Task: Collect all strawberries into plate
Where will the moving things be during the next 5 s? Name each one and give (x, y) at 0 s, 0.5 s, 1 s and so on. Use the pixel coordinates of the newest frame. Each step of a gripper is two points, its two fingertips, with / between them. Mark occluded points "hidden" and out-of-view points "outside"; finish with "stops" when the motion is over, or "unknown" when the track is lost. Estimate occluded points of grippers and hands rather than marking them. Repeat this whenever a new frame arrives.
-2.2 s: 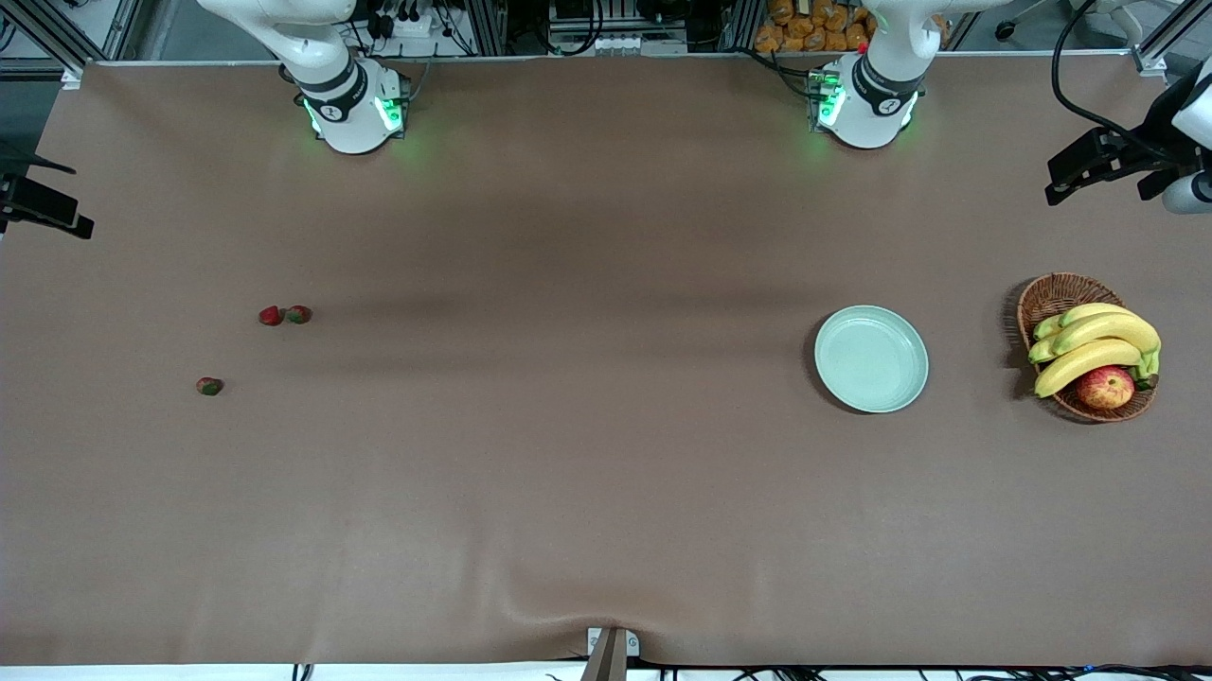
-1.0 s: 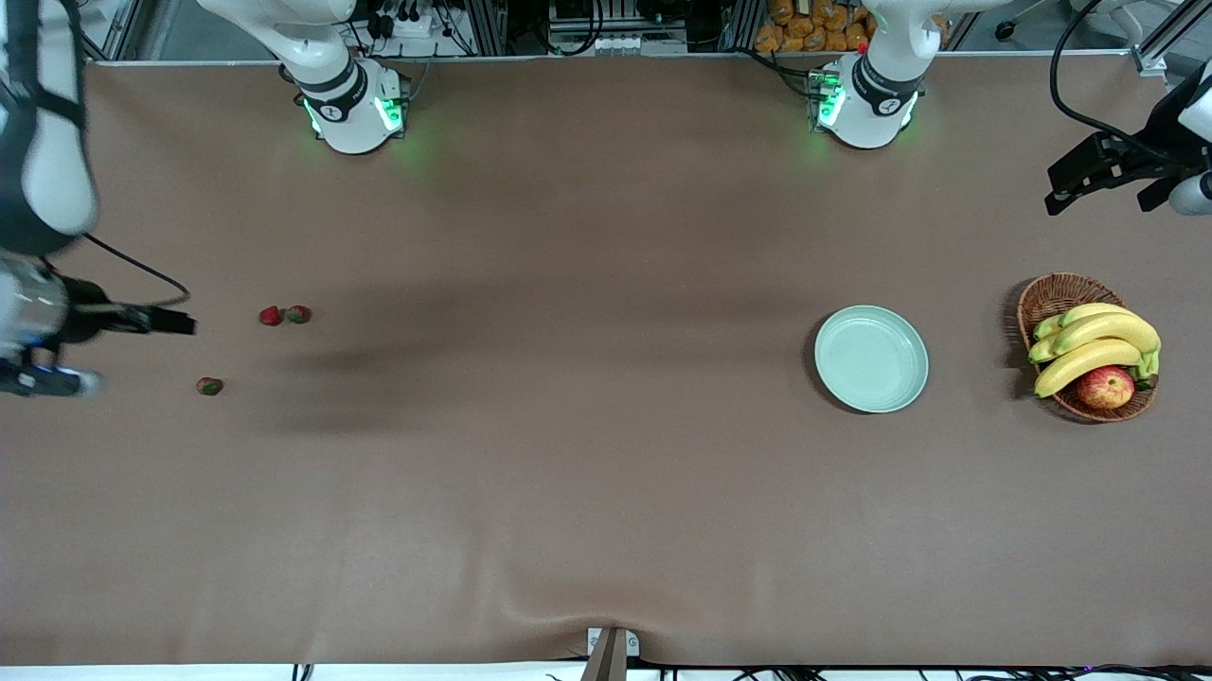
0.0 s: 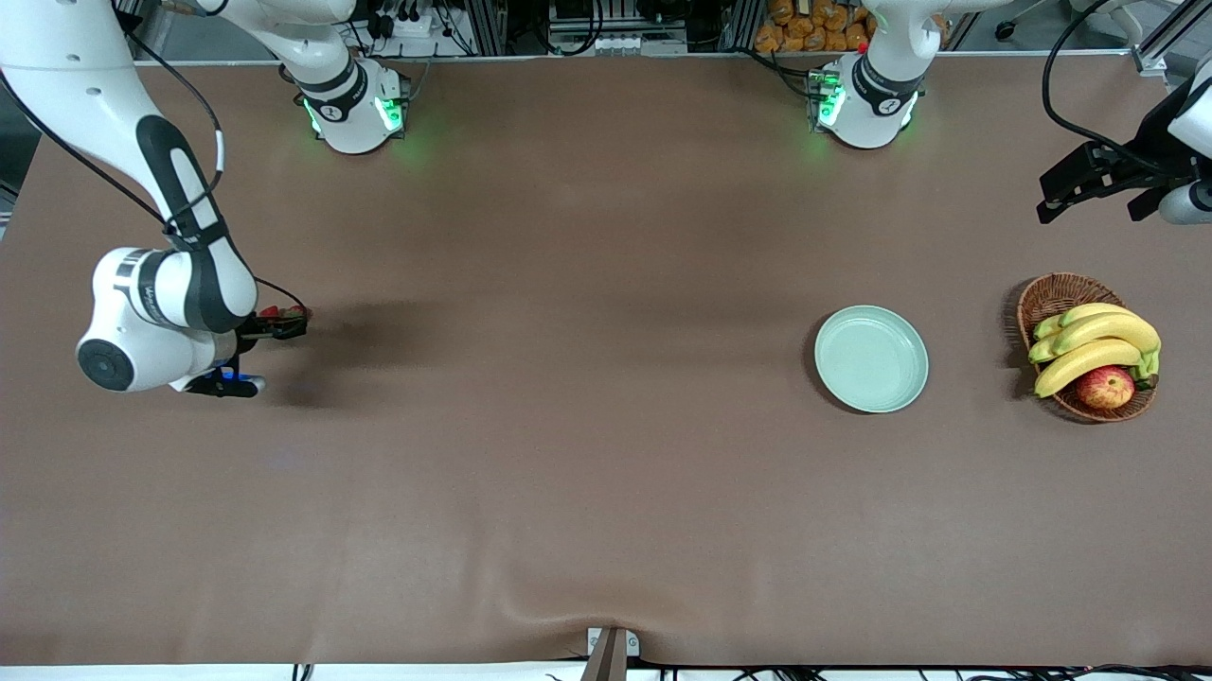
dark red-green strawberry: (297, 314) (297, 314) (297, 314) hidden hidden hidden hidden hidden hidden (634, 314) hidden
robot's left gripper: (1044, 218)/(1128, 214) (1042, 218)/(1126, 214) (1039, 218)/(1123, 214) (1039, 219)/(1123, 216) (1037, 219)/(1120, 216) (1034, 221)/(1118, 218) (992, 246)/(1074, 248) (904, 291)/(979, 300) (816, 338)/(883, 345) (707, 343)/(767, 349) (637, 333)/(690, 330)
robot's right gripper: (256, 316)/(302, 320) (272, 312)/(315, 315) (286, 307)/(315, 309) (295, 306)/(310, 307) (311, 357)/(327, 358) (481, 340)/(496, 339) (598, 309)/(614, 308) (640, 308)/(656, 308) (605, 323)/(649, 328) (432, 353)/(482, 363) (296, 354)/(349, 360)

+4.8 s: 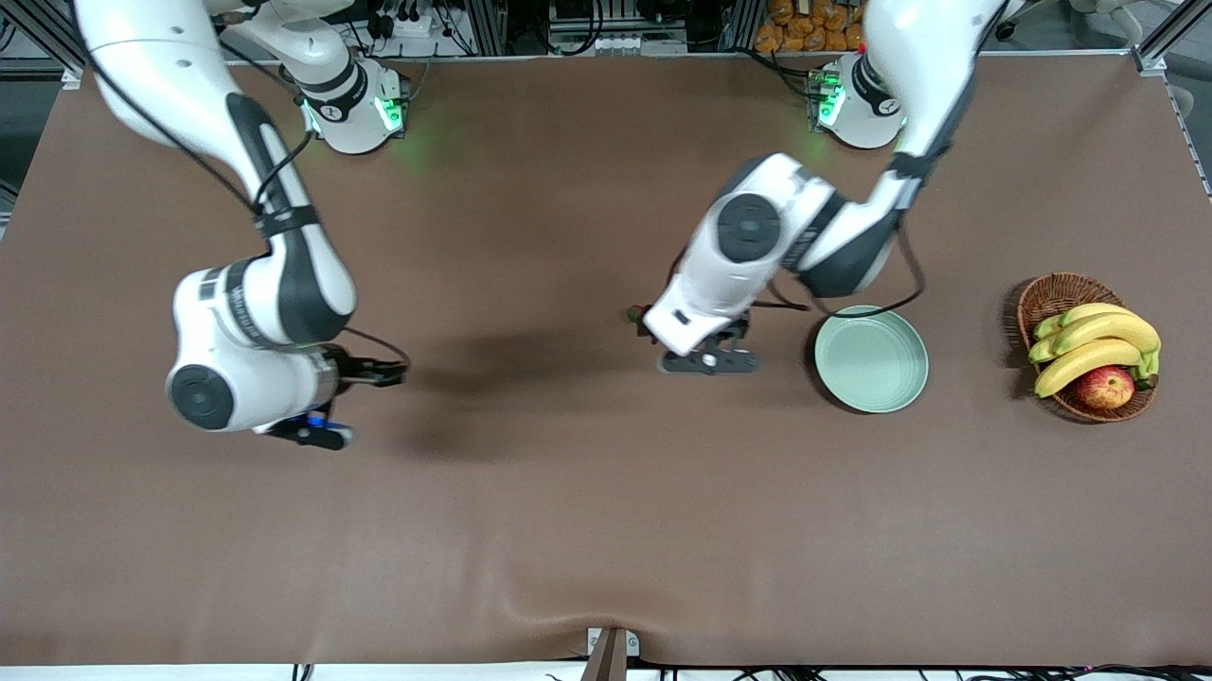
dark red-green strawberry: (634, 314) hidden hidden hidden hidden hidden hidden hidden hidden hidden (850, 376)
red strawberry: hidden hidden (278, 314) (278, 314) (278, 314) (278, 314) hidden hidden (611, 351) (624, 362) (586, 382)
robot's left gripper: (656, 340)/(712, 340) (614, 325)/(659, 321) (613, 326)/(651, 322) (621, 321)/(652, 318) (630, 321)/(646, 320) (685, 363)/(702, 358) (825, 381)/(843, 376) (845, 376)/(869, 368) (829, 376)/(883, 362) (766, 355)/(819, 339) (704, 357)/(752, 337)
robot's right gripper: (348, 355)/(399, 366) (259, 341)/(309, 343) (258, 328)/(304, 328) (252, 318)/(297, 318) (256, 316)/(295, 315) (270, 314)/(284, 313) (273, 375)/(289, 372) (487, 366)/(501, 369) (611, 344)/(625, 347) (615, 341)/(643, 346) (509, 376)/(547, 389)

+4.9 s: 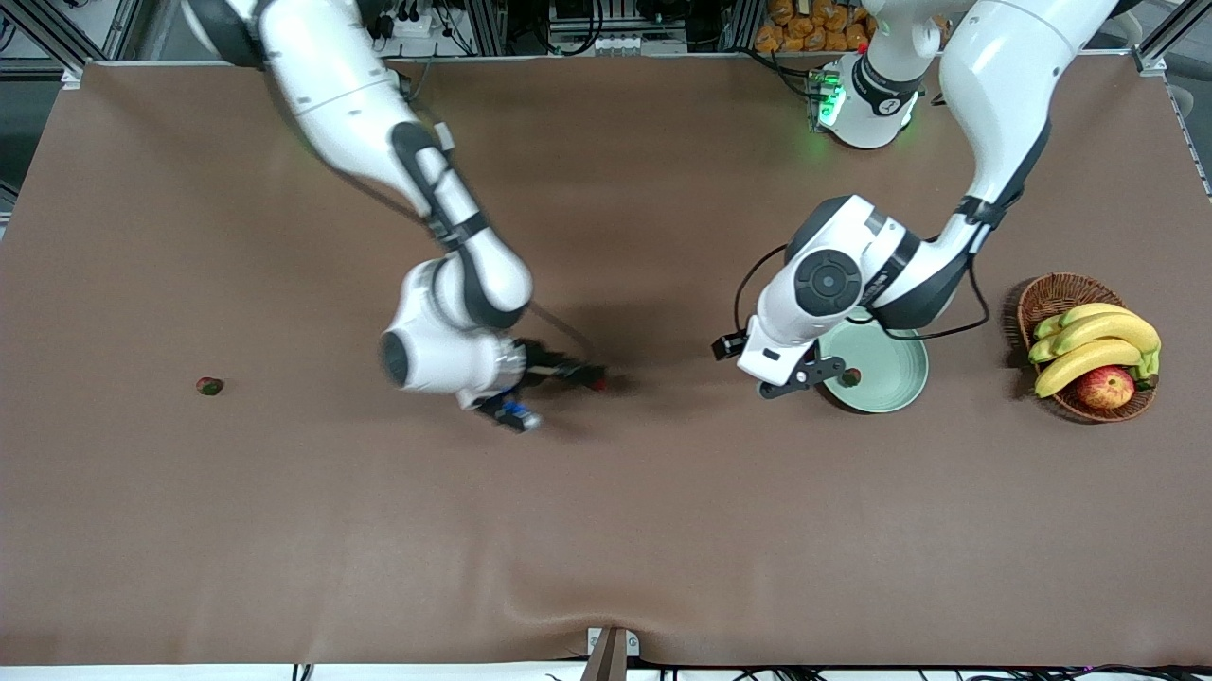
red strawberry: (597, 382) (559, 381) (559, 380) (556, 382) hidden hidden hidden hidden hidden hidden hidden
robot's left gripper: (726, 354)/(775, 336) (625, 370)/(671, 348) (551, 383)/(597, 365) (537, 393)/(579, 382) (540, 388)/(577, 380) (549, 387)/(568, 383) (567, 396)/(584, 392) (648, 404)/(665, 397) (764, 372)/(782, 363) (857, 351)/(876, 344) (881, 349)/(900, 343)
robot's right gripper: (561, 360)/(598, 373) (370, 397)/(411, 410) (258, 409)/(305, 407) (212, 404)/(260, 398) (176, 395)/(223, 387) (184, 391)/(229, 382) (203, 383)/(225, 378) (217, 405)/(233, 400) (391, 418)/(406, 415) (561, 363)/(576, 360) (619, 329)/(634, 326)

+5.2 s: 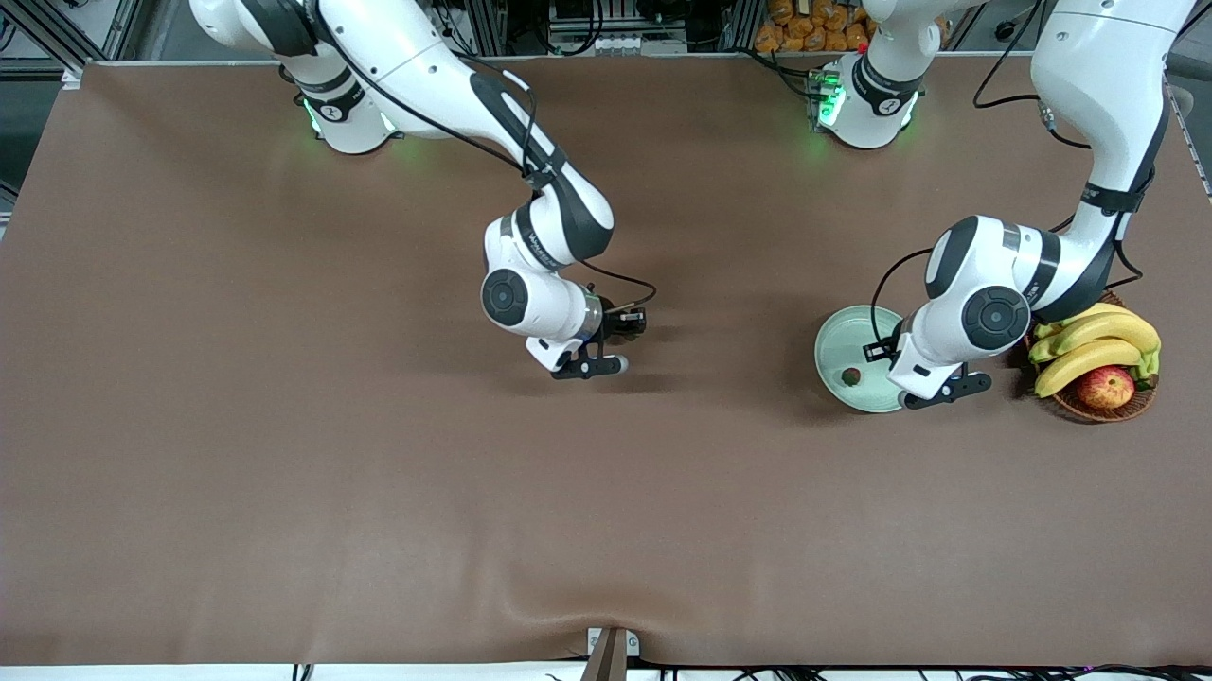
red strawberry with green top: hidden (640, 323) (642, 327) hidden hidden hidden hidden hidden hidden hidden (865, 390)
robot's left gripper: (878, 353)/(901, 346) (838, 365)/(890, 352) (741, 345)/(791, 328) (632, 328)/(676, 306) (623, 338)/(660, 319) (630, 337)/(652, 325) (661, 357)/(676, 348) (809, 353)/(827, 344) (878, 360)/(896, 356) (874, 372)/(904, 367) (893, 368)/(956, 358)
robot's right gripper: (626, 329)/(642, 326) (634, 327)/(656, 324) (560, 353)/(606, 352) (373, 350)/(426, 353) (193, 325)/(253, 323) (67, 310)/(137, 306) (23, 292)/(101, 289) (52, 263)/(125, 262) (52, 254)/(125, 253) (42, 250)/(116, 250) (37, 249)/(112, 249)

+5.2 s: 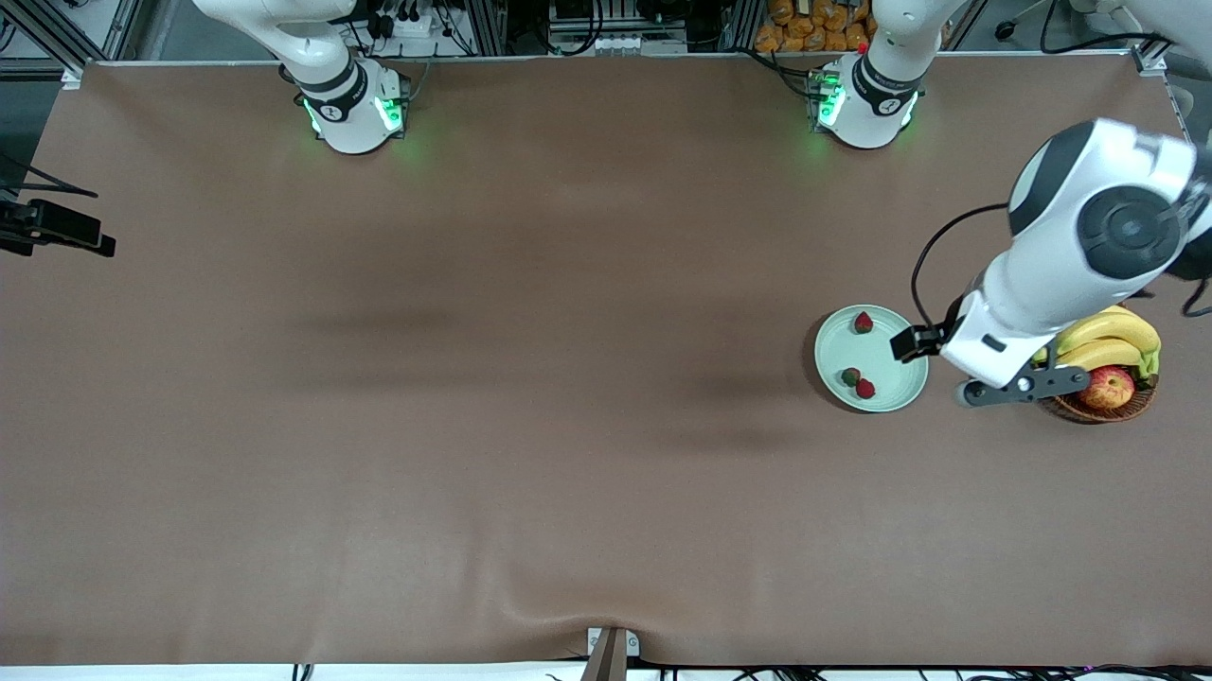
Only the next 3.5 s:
robot's left gripper: (905, 358)/(972, 347) (941, 337)/(1015, 324) (944, 319)/(1020, 306) (963, 313)/(1040, 294) (1031, 281)/(1112, 267) (1062, 238)/(1145, 228) (1057, 213)/(1138, 202) (1033, 200)/(1112, 191)

